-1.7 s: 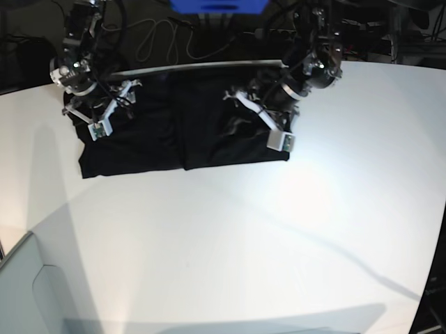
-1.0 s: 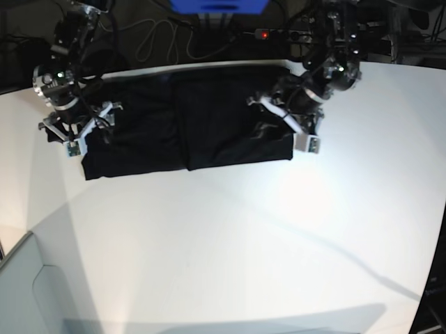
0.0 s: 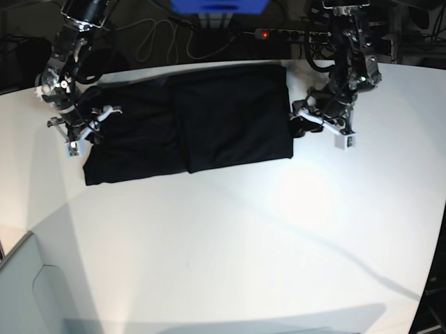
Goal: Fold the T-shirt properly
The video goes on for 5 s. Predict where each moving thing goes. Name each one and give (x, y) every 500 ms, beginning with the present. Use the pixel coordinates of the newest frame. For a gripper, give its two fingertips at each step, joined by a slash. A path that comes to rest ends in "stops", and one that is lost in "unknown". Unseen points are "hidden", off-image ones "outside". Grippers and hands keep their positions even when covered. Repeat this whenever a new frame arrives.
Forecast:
black T-shirt with sun print: (192, 122) (205, 120) (233, 122) (250, 122) (254, 121) stops
robot's left gripper: (320, 133)/(304, 138) (319, 131)/(303, 136) (320, 132)/(304, 136) (321, 131)/(305, 135) (325, 134)/(308, 138) (368, 121)/(352, 128) (428, 101)/(415, 112) (423, 103)/(411, 114) (423, 98)/(411, 109) (423, 91)/(410, 102) (417, 92)/(405, 103)
robot's right gripper: (94, 141)/(91, 141) (118, 148)/(115, 149) (225, 143)/(222, 146) (256, 146)/(253, 148) (280, 128)/(278, 131) (285, 126)/(275, 141) (267, 129)/(247, 154) (275, 108)/(274, 109) (290, 112)/(289, 113) (283, 157)/(282, 158) (304, 127)/(304, 128)

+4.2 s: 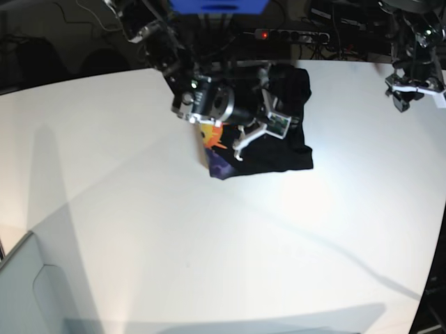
black T-shirt with sun print: (254, 120) (255, 119) (255, 118) (255, 118) (255, 118) (257, 117) (230, 123) (203, 129) (194, 132) (194, 132) (193, 128)
robot's left gripper: (423, 97)/(411, 108) (422, 91)/(409, 102) (406, 108)/(393, 118) (325, 123)/(306, 132) (314, 103)/(298, 114) (304, 109)/(300, 111) (268, 145)/(266, 145) (217, 176)/(216, 174) (202, 213)/(190, 188) (344, 199)/(318, 191) (413, 142)/(391, 146)
robot's right gripper: (295, 132)/(294, 133) (281, 152)/(280, 153) (310, 137)/(310, 138) (226, 163)/(225, 164) (199, 155)/(198, 156) (188, 156)/(187, 157) (149, 164)/(147, 165) (84, 155)/(82, 155) (82, 140)/(81, 140) (136, 137)/(135, 137) (156, 110)/(155, 110)

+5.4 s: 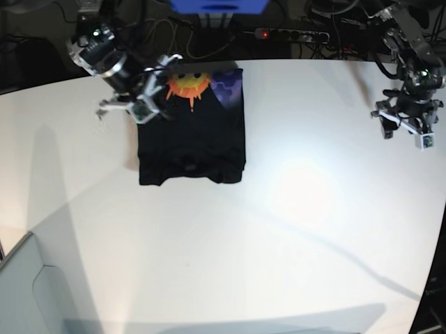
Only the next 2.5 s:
robot's left gripper: (417, 132)/(396, 138) (425, 117)/(404, 123) (423, 114)/(403, 120) (420, 112)/(400, 119) (417, 111)/(397, 118) (414, 69)/(409, 71)
robot's right gripper: (163, 124)/(162, 125) (228, 101)/(227, 102) (212, 117)/(211, 118) (150, 118)/(149, 118) (138, 117)/(137, 118) (80, 80)/(79, 80)

